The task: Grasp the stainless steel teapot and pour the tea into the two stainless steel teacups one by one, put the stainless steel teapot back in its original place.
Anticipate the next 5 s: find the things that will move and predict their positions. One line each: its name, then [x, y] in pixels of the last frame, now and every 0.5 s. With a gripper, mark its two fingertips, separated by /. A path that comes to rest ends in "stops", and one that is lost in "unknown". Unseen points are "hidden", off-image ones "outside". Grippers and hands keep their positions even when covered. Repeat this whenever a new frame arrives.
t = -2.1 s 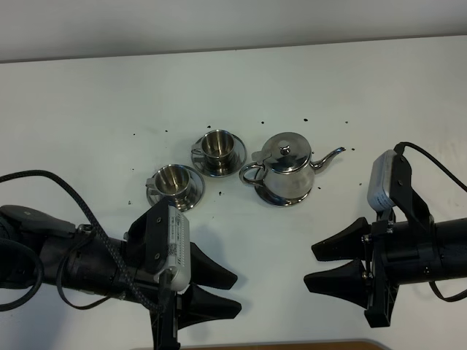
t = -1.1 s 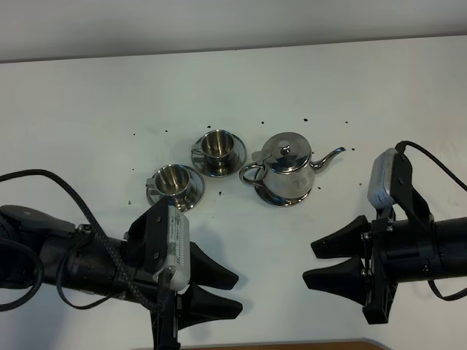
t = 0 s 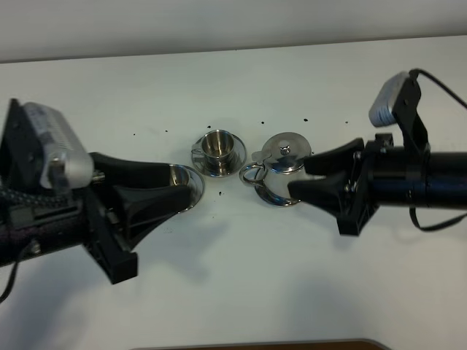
left gripper: [171, 173]/[190, 195] [36, 266]/[58, 280] outside outside outside outside outside outside outside outside outside
right gripper: [304, 163]/[288, 188] [304, 118]/[284, 142] [271, 143]/[252, 166] [254, 154]/[233, 182] [253, 151]/[231, 179] [251, 146]/[229, 174] [228, 138]/[206, 164] [184, 148]/[168, 173] [175, 151]/[165, 177] [199, 158]/[191, 184] [231, 163]/[222, 189]

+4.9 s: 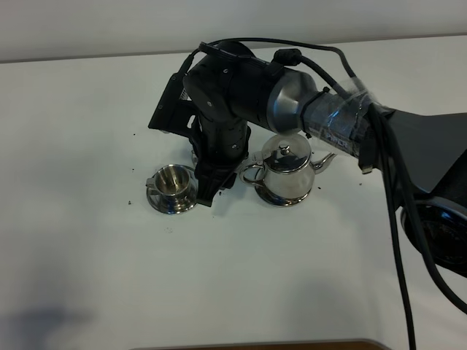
stainless steel teapot saucer: [283, 184] [283, 184] [283, 186] [284, 188] [285, 192] stops
right gripper: [227, 162]/[218, 188] [243, 166]/[234, 194] [248, 170]/[235, 198] [257, 178]/[242, 207] [271, 190]/[254, 220] [283, 197]/[266, 227] [288, 200]/[269, 232] [293, 190]/[261, 219] [309, 182]/[270, 193] [307, 195]/[270, 203] [314, 200]/[279, 204]

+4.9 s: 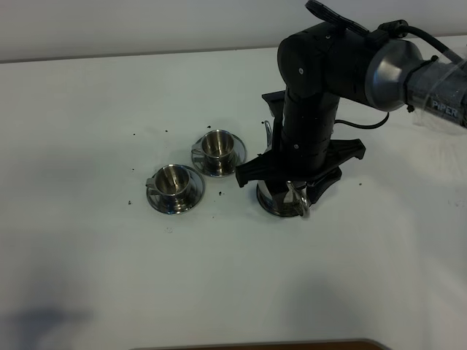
stainless steel teapot: [287, 175] [287, 175] [287, 175] [287, 173] [287, 169] [288, 168] [288, 167] [289, 168] [290, 167] [287, 162] [286, 160]
right gripper: [313, 201]/[278, 204] [317, 197]/[283, 203] [321, 199]/[287, 204] [322, 198]/[289, 203] [321, 195]/[290, 201] [316, 197]/[300, 203] [314, 197]/[304, 204] [316, 195]/[305, 202] [317, 191]/[306, 199] [313, 186]/[303, 194] [312, 185]/[302, 192]

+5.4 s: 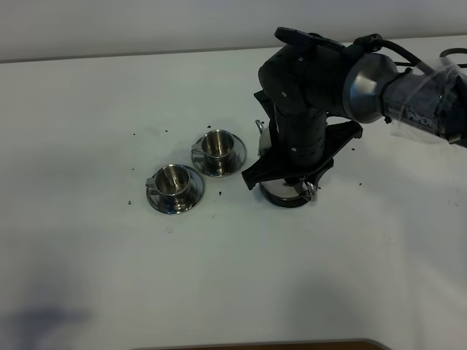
right gripper: [312, 186]/[302, 192] [317, 186]/[308, 192] [314, 186]/[305, 192] [313, 191]/[304, 196] [314, 192]/[305, 198] [314, 192]/[304, 198] [316, 192]/[300, 199] [321, 193]/[294, 201] [320, 191]/[293, 202] [317, 191]/[298, 200] [313, 193]/[303, 199]

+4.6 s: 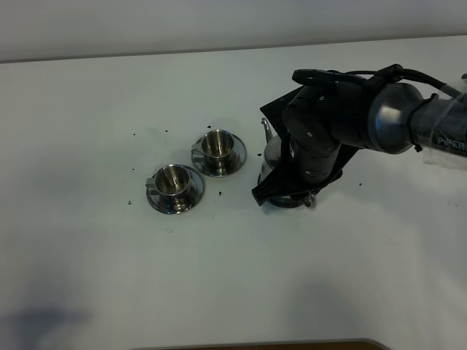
stainless steel teapot: [288, 166] [288, 166] [289, 166] [290, 165] [290, 155] [276, 142] [266, 139] [268, 139] [268, 137] [269, 134] [269, 131]
right gripper: [315, 192]/[300, 199] [312, 194]/[304, 199] [312, 195]/[305, 200] [315, 193]/[307, 198] [316, 184]/[309, 189] [307, 170]/[300, 176] [304, 162]/[298, 168] [310, 151]/[307, 158] [313, 141]/[311, 148] [312, 133]/[311, 140] [311, 123]/[310, 131]

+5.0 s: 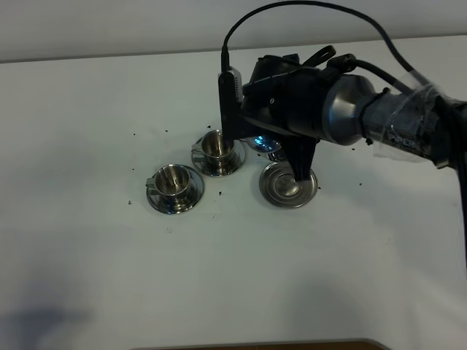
stainless steel teapot: [269, 131] [268, 128] [267, 125] [267, 122] [266, 120] stops
right gripper: [312, 124]/[310, 131] [309, 115]/[308, 123] [306, 108]/[305, 116] [303, 104]/[302, 111] [300, 99]/[300, 107] [298, 96]/[297, 103] [296, 93]/[296, 101] [295, 92]/[295, 99] [295, 91]/[294, 98] [296, 92]/[295, 99] [298, 95]/[297, 102]

